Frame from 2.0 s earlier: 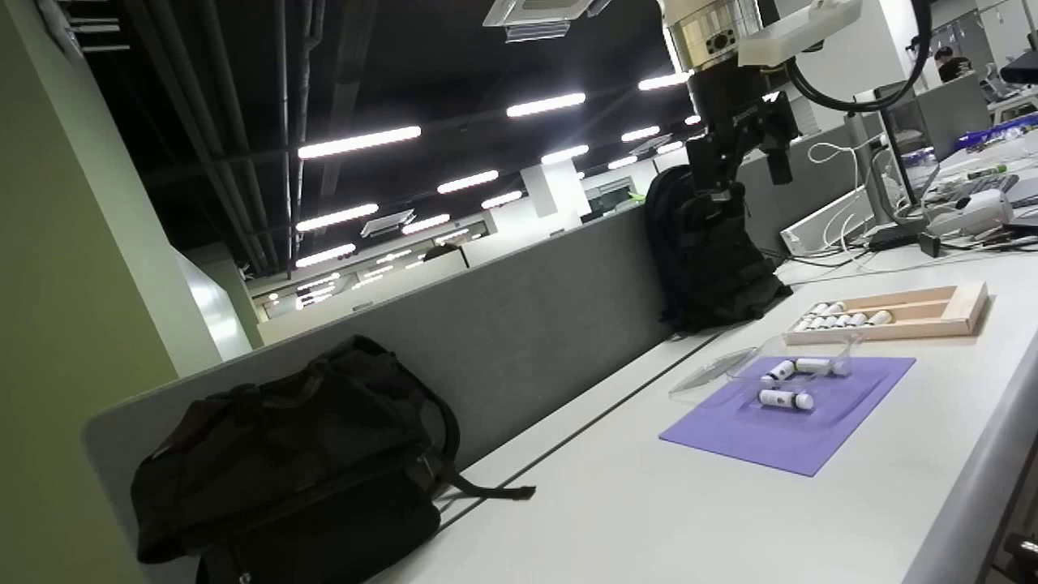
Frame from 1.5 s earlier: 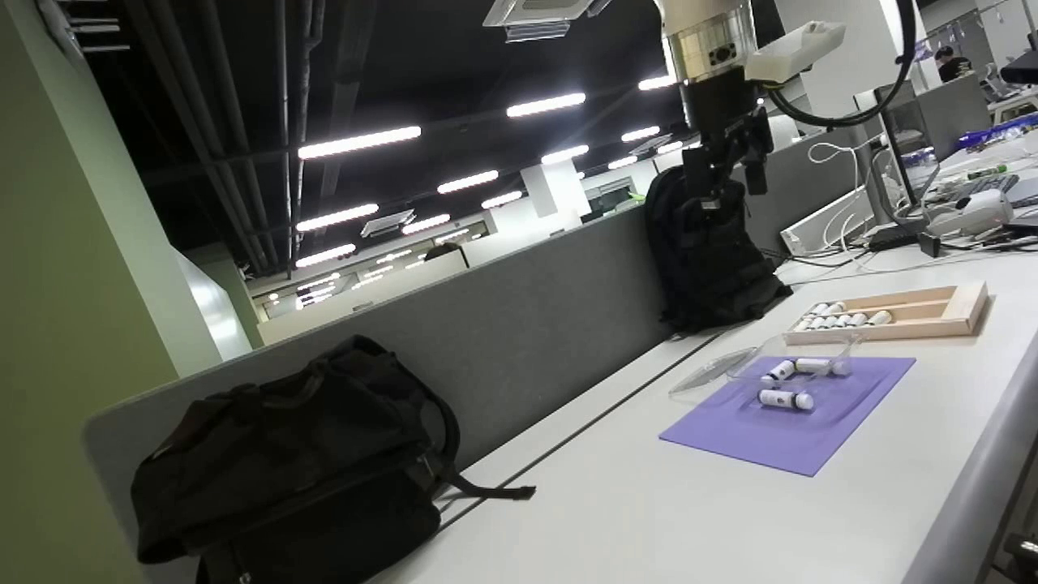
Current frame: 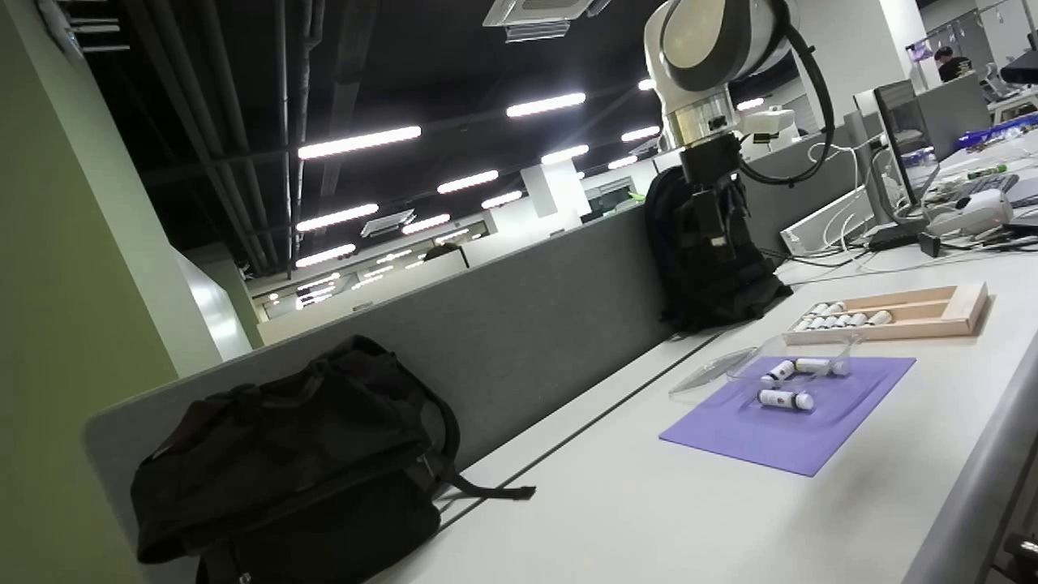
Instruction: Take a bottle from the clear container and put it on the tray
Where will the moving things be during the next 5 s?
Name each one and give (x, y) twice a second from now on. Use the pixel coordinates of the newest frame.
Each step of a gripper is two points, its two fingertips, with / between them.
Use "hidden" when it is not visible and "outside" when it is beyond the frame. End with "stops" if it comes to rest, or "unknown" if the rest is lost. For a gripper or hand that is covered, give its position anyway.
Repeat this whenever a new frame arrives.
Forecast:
gripper: (741, 242)/(727, 258) (768, 286)/(752, 307) (795, 328)/(778, 351) (799, 348)/(781, 373) (797, 364)/(778, 389) (803, 371)/(785, 396) (802, 380)/(788, 399) (800, 388)/(795, 394) (802, 380)/(786, 397) (795, 371)/(769, 392) (792, 379)/(765, 399)

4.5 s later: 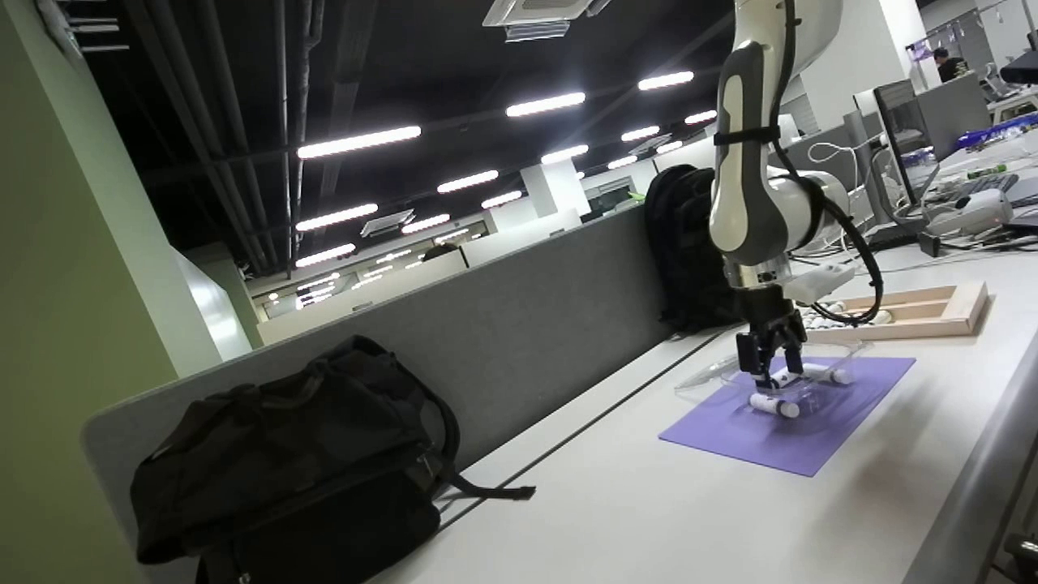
small white bottle: (775, 406) (772, 409) (772, 410) (774, 406) (778, 398) (762, 351) (790, 296) (845, 284) (844, 285) (848, 294) (870, 296)
gripper: (794, 371)/(769, 392) (792, 380)/(765, 400) (805, 392)/(776, 412) (807, 397)/(783, 414) (800, 395)/(792, 402) (782, 347)/(774, 352) (804, 289)/(792, 293) (864, 281)/(849, 284) (863, 282)/(848, 285) (858, 293)/(841, 293) (884, 295)/(867, 294)

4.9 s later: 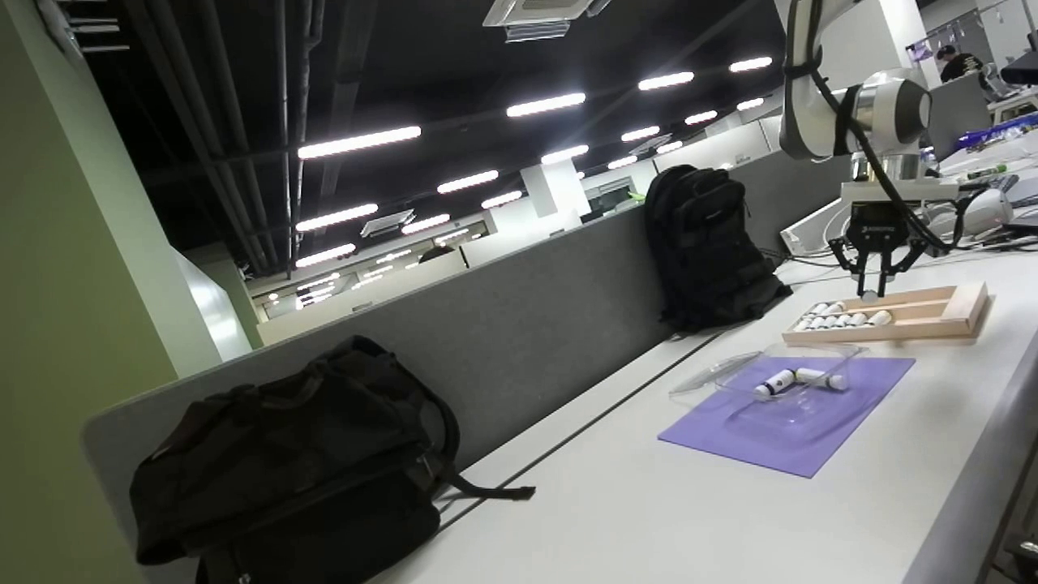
small white bottle: (869, 295) (877, 301) (889, 311) (900, 314) (902, 315) (900, 313) (900, 313) (900, 313) (894, 313) (887, 313) (882, 313)
gripper: (880, 295)/(863, 294) (887, 298)/(870, 297) (902, 310)/(884, 309) (912, 314)/(895, 312) (915, 315)/(898, 313) (924, 312)/(880, 306) (937, 293)/(891, 289) (923, 298)/(911, 297) (913, 315)/(912, 315) (888, 312)/(888, 312) (894, 306)/(890, 306)

